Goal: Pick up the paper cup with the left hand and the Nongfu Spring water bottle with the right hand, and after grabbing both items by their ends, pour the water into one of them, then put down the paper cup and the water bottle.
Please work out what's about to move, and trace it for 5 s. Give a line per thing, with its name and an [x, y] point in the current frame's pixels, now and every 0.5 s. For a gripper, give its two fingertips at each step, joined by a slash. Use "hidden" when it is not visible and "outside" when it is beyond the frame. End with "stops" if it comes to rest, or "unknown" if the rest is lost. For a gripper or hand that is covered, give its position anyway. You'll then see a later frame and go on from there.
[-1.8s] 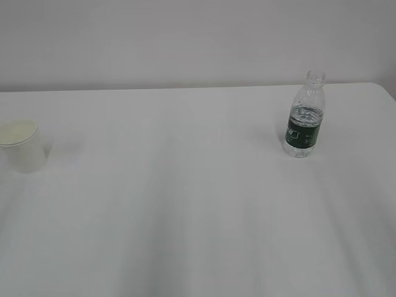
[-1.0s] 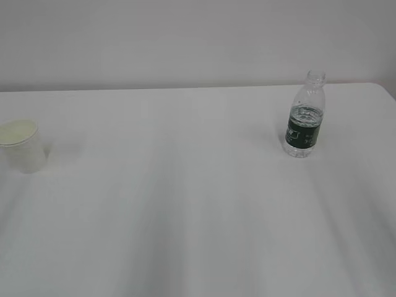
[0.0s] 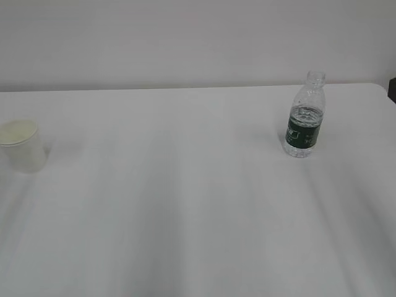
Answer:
robot's left gripper: outside outside outside outside outside outside outside outside outside outside/[25, 181] outside/[7, 171]
robot's right gripper: [393, 88]/outside [388, 94]/outside [376, 121]/outside [350, 149]/[390, 138] [334, 177]/[370, 167] [350, 204]/[388, 197] [357, 205]/[395, 200] [359, 205]/outside [357, 205]/[395, 200] [350, 208]/[387, 200] [350, 208]/[387, 200]

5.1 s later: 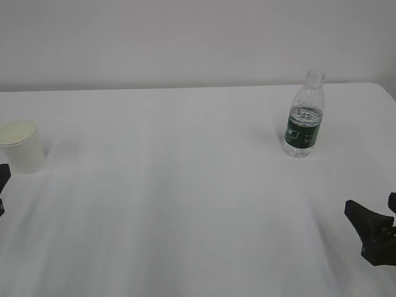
robot's left gripper: outside/[2, 171] outside outside/[5, 185] outside/[20, 200] outside/[22, 200] outside/[23, 200] outside/[25, 194] outside/[23, 193] outside/[23, 186] outside/[27, 184] outside/[27, 180]
robot's right gripper: [350, 208]/[387, 200] [347, 209]/[385, 201] [340, 213]/[376, 201] [357, 202]/[395, 195] [352, 180]/[392, 174] [344, 179]/[383, 173] [335, 170]/[373, 164] [332, 163]/[370, 156] [324, 163]/[361, 156] [313, 154]/[348, 148] [307, 157]/[340, 150]

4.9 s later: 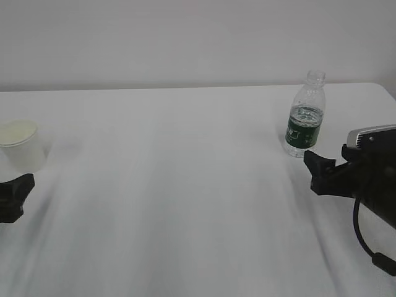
robot's right gripper: [308, 157]/[342, 151] [302, 150]/[334, 144] [297, 152]/[328, 145] [292, 147]/[322, 141] [290, 148]/[319, 142] [288, 138]/[318, 132] [290, 134]/[320, 129] [288, 131]/[317, 126] [285, 130]/[313, 125] [283, 129]/[310, 125] [283, 123]/[310, 119]

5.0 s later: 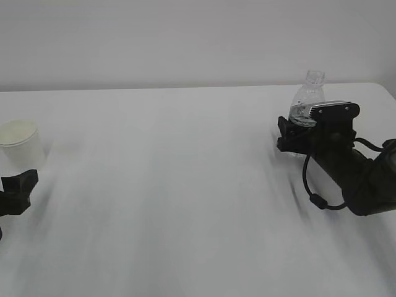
clear water bottle with green label: [306, 116] [306, 116] [307, 115] [303, 114] [304, 105] [309, 106] [320, 120] [325, 124] stops
robot's left gripper: outside/[31, 176] outside/[31, 176] outside/[31, 176] outside/[33, 176] outside/[33, 176] outside/[33, 176] outside/[34, 176] [1, 176]/[35, 177] outside/[34, 176] outside/[30, 190] outside/[31, 188]
robot's right gripper: [283, 123]/[310, 119] [283, 123]/[310, 119] [285, 123]/[307, 119] [282, 125]/[304, 120] [282, 114]/[304, 108] [286, 117]/[309, 110] [294, 134]/[318, 127] [299, 136]/[324, 128] [297, 133]/[322, 124] stops

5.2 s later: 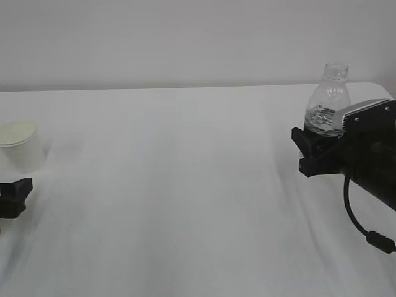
white paper cup: [24, 147] [24, 147] [23, 148] [24, 146] [26, 143] [26, 142] [26, 141] [27, 140] [29, 139] [32, 145] [35, 152]
clear water bottle with green label: [324, 123] [322, 124] [320, 125] [319, 125] [318, 126] [317, 127] stops
robot's left gripper: outside/[24, 184] [1, 173]/[32, 173] [2, 166]/[33, 165] [5, 160]/[36, 159] [9, 150]/[38, 150] [9, 148]/[38, 148] [10, 149]/[42, 148] [15, 139]/[45, 139] [21, 139]/[47, 139] [28, 142]/[53, 144] [32, 156]/[56, 159]
robot's right gripper: [295, 134]/[320, 125] [293, 135]/[317, 125] [291, 136]/[315, 126] [290, 136]/[314, 126] [289, 137]/[312, 127] [287, 138]/[310, 128] stops

